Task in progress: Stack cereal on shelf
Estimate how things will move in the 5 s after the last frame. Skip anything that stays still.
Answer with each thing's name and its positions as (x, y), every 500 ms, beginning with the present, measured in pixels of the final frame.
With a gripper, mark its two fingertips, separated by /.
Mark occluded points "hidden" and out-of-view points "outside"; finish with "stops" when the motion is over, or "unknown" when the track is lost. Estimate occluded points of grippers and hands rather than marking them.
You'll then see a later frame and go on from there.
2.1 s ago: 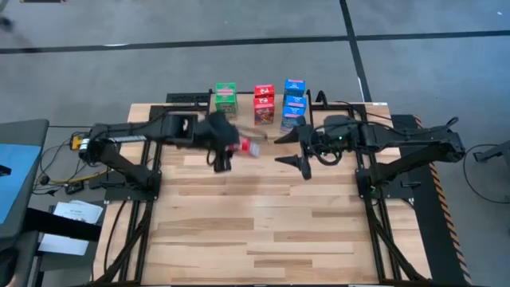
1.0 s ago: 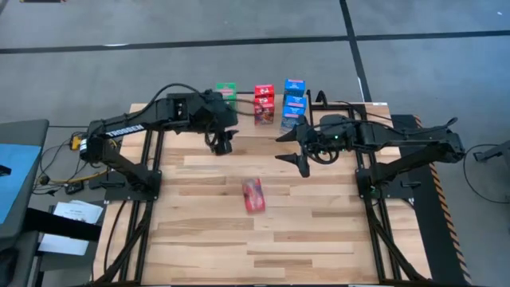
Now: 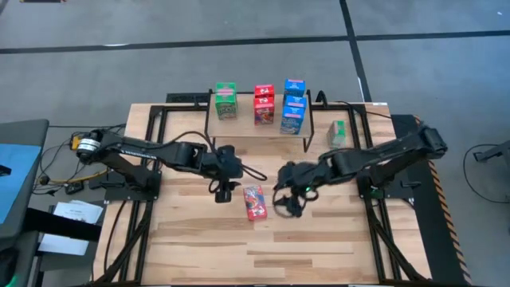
red cereal box: (255, 203) (255, 203) (255, 203) (255, 201) (253, 199) (248, 196) (245, 196) (245, 201) stops
robot's left gripper: (241, 175)/(241, 184) (246, 182)/(245, 191) (251, 188)/(250, 196) (252, 189)/(251, 197) (253, 189)/(252, 197) (248, 181)/(248, 189) (243, 172)/(244, 180) (239, 178)/(241, 186) (238, 184)/(242, 191) (241, 186)/(244, 192) (234, 177)/(236, 182)
robot's right gripper: (273, 207)/(274, 192) (262, 231)/(263, 217) (258, 235)/(261, 221) (261, 230)/(265, 217) (260, 225)/(266, 211) (258, 221)/(264, 209) (251, 226)/(257, 213) (250, 227)/(256, 215) (248, 232)/(256, 222) stops

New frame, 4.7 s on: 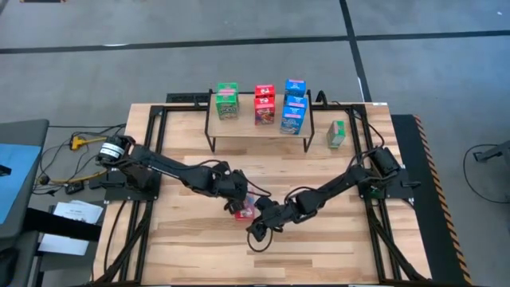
robot's left gripper: (239, 184)/(241, 190) (234, 175)/(236, 180) (231, 175)/(233, 180) (229, 175)/(230, 180) (234, 179)/(235, 184) (236, 178)/(237, 183) (237, 182)/(237, 187) stops
robot's right gripper: (246, 231)/(254, 222) (244, 233)/(252, 225) (241, 231)/(248, 224) (232, 239)/(239, 231) (237, 237)/(246, 229) (238, 236)/(247, 228) (237, 234)/(245, 225) (240, 232)/(248, 222) (244, 231)/(253, 221) (243, 228)/(253, 218) (241, 227)/(250, 216)

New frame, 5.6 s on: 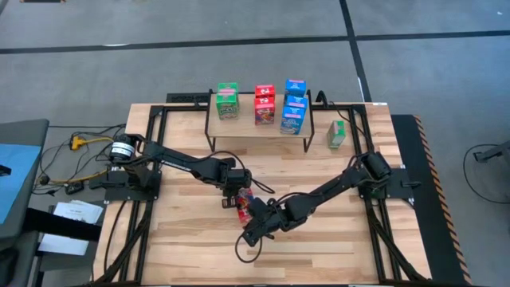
red cereal box: (245, 205) (243, 203) (240, 201) (237, 200) (236, 200) (235, 200) (236, 201) (240, 204) (244, 206) (247, 206) (248, 200)
robot's left gripper: (236, 186)/(236, 192) (233, 187)/(233, 192) (229, 187)/(229, 192) (225, 189)/(225, 194) (225, 189)/(225, 194) (223, 188)/(222, 193) (223, 188)/(222, 194) (226, 187)/(226, 193) (234, 192)/(233, 197) stops
robot's right gripper: (242, 221)/(251, 210) (236, 215)/(245, 203) (237, 209)/(246, 198) (234, 203)/(244, 193) (231, 204)/(241, 193) (230, 205)/(239, 193) (231, 205)/(240, 193) (252, 216)/(255, 200) (259, 218)/(257, 202) (259, 217)/(255, 203) (256, 208)/(254, 200)

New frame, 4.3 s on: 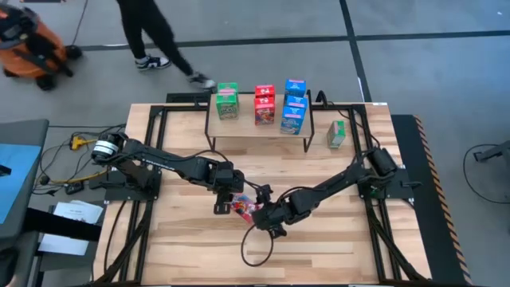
red cereal box: (246, 208) (247, 202) (248, 199) (248, 198) stops
robot's left gripper: (234, 191)/(233, 196) (234, 190)/(233, 196) (233, 190)/(233, 196) (233, 188)/(233, 194) (233, 188)/(233, 194) (231, 177)/(231, 183) (235, 171)/(235, 176) (238, 171)/(238, 177) (237, 171)/(237, 176) (238, 176)/(238, 181) (239, 178)/(239, 183)
robot's right gripper: (259, 219)/(254, 204) (256, 211)/(253, 199) (255, 207)/(254, 202) (256, 206)/(254, 201) (255, 204)/(255, 204) (256, 208)/(256, 208) (261, 215)/(261, 215) (260, 214)/(259, 214) (259, 217)/(259, 217) (258, 210)/(258, 210) (255, 206)/(255, 206)

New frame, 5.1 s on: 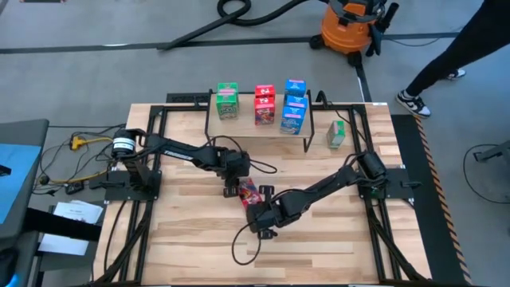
red cereal box: (250, 195) (248, 195) (246, 191) (243, 190) (240, 189) hidden (238, 187) (238, 187) (237, 187) hidden hidden
robot's left gripper: (239, 179)/(239, 184) (236, 183)/(236, 188) (236, 184)/(236, 189) (232, 178)/(232, 183) (231, 175)/(231, 181) (230, 176)/(230, 181) (225, 171)/(226, 176) (215, 168)/(216, 174) (207, 175)/(207, 180) (195, 188)/(194, 193) (191, 192)/(190, 198)
robot's right gripper: (254, 204)/(254, 204) (251, 196)/(251, 196) (249, 188)/(249, 188) (245, 186)/(245, 186) (244, 182)/(244, 182) (239, 179)/(239, 179) (240, 179)/(240, 179) (239, 178)/(239, 172) (236, 195)/(239, 183) (220, 210)/(225, 199) (207, 232)/(208, 222)

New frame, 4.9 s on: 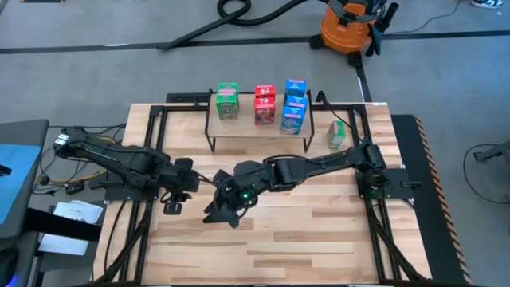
robot's left gripper: (191, 190)/(190, 196) (196, 197)/(195, 203) (208, 190)/(206, 197) (206, 199)/(204, 206) (209, 201)/(207, 208) (215, 181)/(215, 187) (211, 170)/(212, 177) (195, 161)/(196, 168) (189, 160)/(189, 167) stops
robot's right gripper: (207, 229)/(209, 219) (209, 230)/(207, 221) (234, 235)/(222, 231) (227, 227)/(211, 220) (213, 220)/(198, 208) (208, 219)/(196, 209) (213, 233)/(207, 227) (218, 231)/(221, 223) (228, 196)/(238, 190) (227, 188)/(236, 182) (227, 187)/(236, 182)

